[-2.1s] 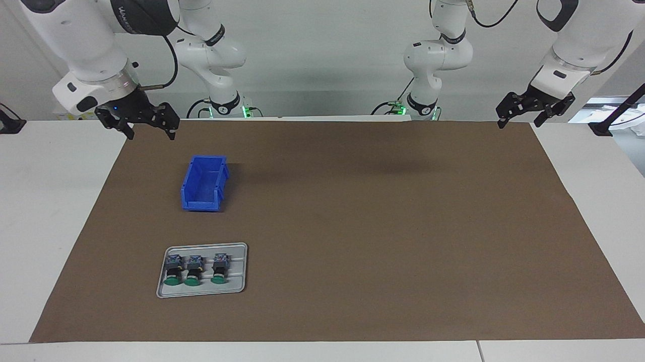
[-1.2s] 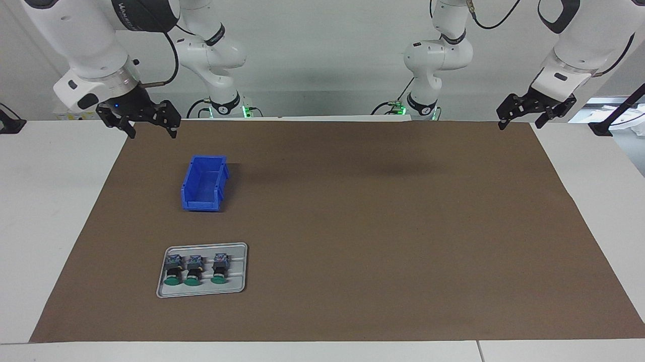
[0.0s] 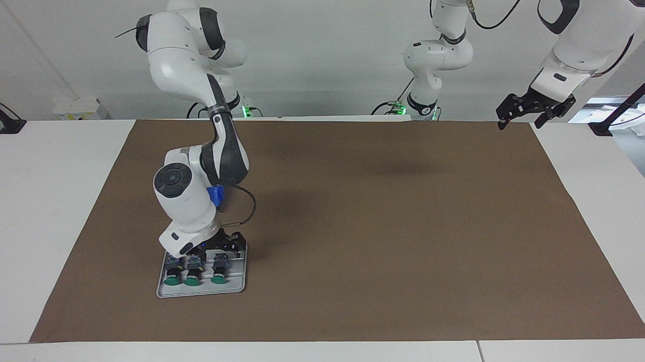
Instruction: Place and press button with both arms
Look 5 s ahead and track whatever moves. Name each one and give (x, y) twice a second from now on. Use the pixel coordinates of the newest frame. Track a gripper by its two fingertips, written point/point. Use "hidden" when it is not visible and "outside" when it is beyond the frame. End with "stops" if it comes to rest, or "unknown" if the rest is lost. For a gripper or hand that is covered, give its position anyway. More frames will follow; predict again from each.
green push button: (220, 268) (220, 268) (220, 268) (218, 266) (247, 231) (298, 202) (327, 198) (345, 202) stops
robot's left gripper: (503, 126)/(537, 125) (502, 126)/(536, 124) (502, 126)/(536, 124) (502, 125)/(536, 124) (502, 126)/(536, 124) (503, 126)/(536, 124) (503, 126)/(536, 124) (503, 126)/(537, 124) (502, 126)/(536, 124) (502, 127)/(536, 124) (486, 134)/(515, 125)
robot's right gripper: (207, 256)/(239, 253) (202, 265)/(232, 263) (207, 269)/(232, 267) (213, 267)/(227, 266) (226, 231)/(241, 231) (297, 195)/(310, 201) (338, 197)/(342, 208) (348, 201)/(350, 212) (350, 197)/(352, 211) (331, 189)/(338, 213) (249, 181)/(265, 204)

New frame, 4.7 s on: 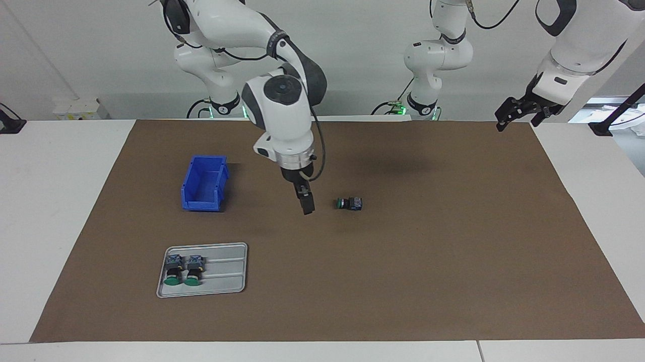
robot's left gripper: (501, 129)/(533, 123) (469, 141)/(496, 129) (441, 160)/(462, 142) (398, 187)/(408, 163) (361, 200)/(365, 177) (350, 212)/(350, 188) (344, 214)/(344, 191) (344, 214)/(343, 195) (342, 209)/(342, 200) (345, 211)/(345, 203) (354, 203)/(353, 195)
robot's right gripper: (292, 187)/(301, 212) (213, 170)/(236, 189) (156, 130)/(189, 140) (133, 127)/(168, 132) stops

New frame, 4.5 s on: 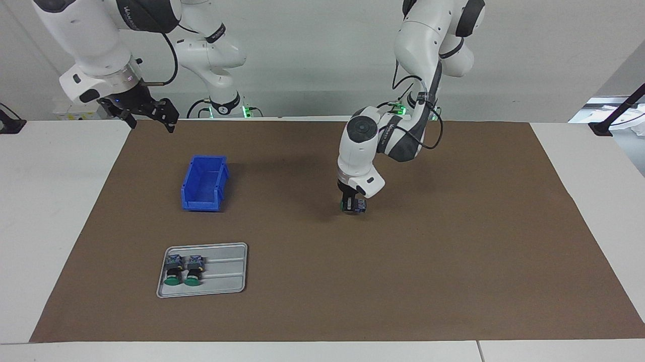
robot's left gripper: (345, 211)/(345, 203) (354, 203)/(353, 194) (350, 204)/(349, 195) (342, 202)/(341, 194) (343, 208)/(342, 200) (352, 210)/(350, 202) (358, 208)/(356, 200) (355, 207)/(353, 200) stops

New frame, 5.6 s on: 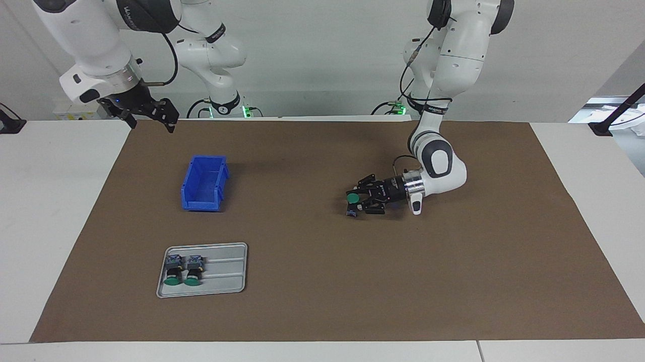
robot's left gripper: (351, 208)/(348, 196) (353, 211)/(349, 196) (357, 214)/(351, 193) (359, 212)/(352, 189) (370, 202)/(365, 180) (390, 198)/(388, 178) (399, 196)/(403, 178) (409, 197)/(419, 180) (406, 193)/(425, 181) (393, 185)/(419, 181) (363, 191)/(368, 190)

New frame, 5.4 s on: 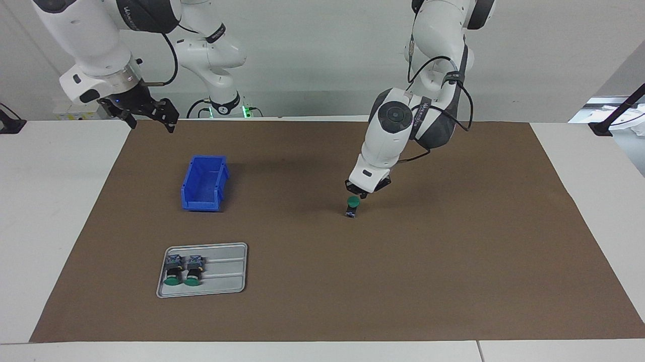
robot's left gripper: (363, 196)/(363, 196) (358, 200)/(358, 200) (353, 202)/(353, 202) (353, 203)/(354, 203) (353, 204)/(354, 203) (355, 203)/(359, 202) (379, 199)/(401, 193) (435, 186)/(464, 181) (471, 165)/(501, 163) (486, 142)/(516, 138) (495, 135)/(526, 131)

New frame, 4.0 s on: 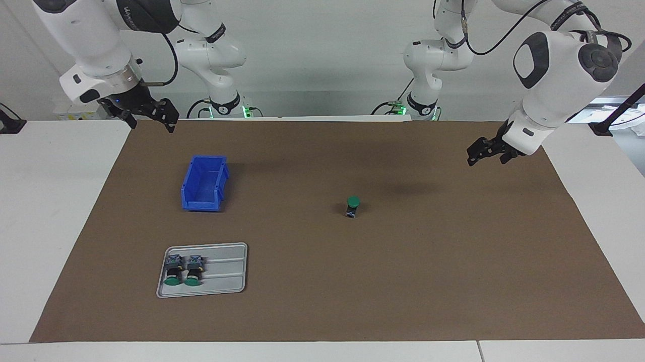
green push button: (353, 206) (353, 206) (353, 206) (353, 206) (353, 206) (353, 206) (353, 206) (353, 206) (353, 206) (353, 207) (321, 205)
robot's left gripper: (472, 163)/(502, 161) (487, 140)/(517, 137) (496, 134)/(527, 130) (496, 131)/(527, 127) (496, 130)/(527, 126) (505, 128)/(536, 124) (519, 125)/(550, 121) (510, 125)/(542, 123) stops
robot's right gripper: (136, 126)/(171, 130) (136, 126)/(171, 130) (151, 128)/(187, 129) (220, 142)/(255, 144) (327, 167)/(358, 173) (340, 190)/(369, 197) (335, 201)/(362, 205) (337, 202)/(363, 205) (342, 205)/(361, 207) (347, 208)/(357, 208) (313, 206)/(324, 206)

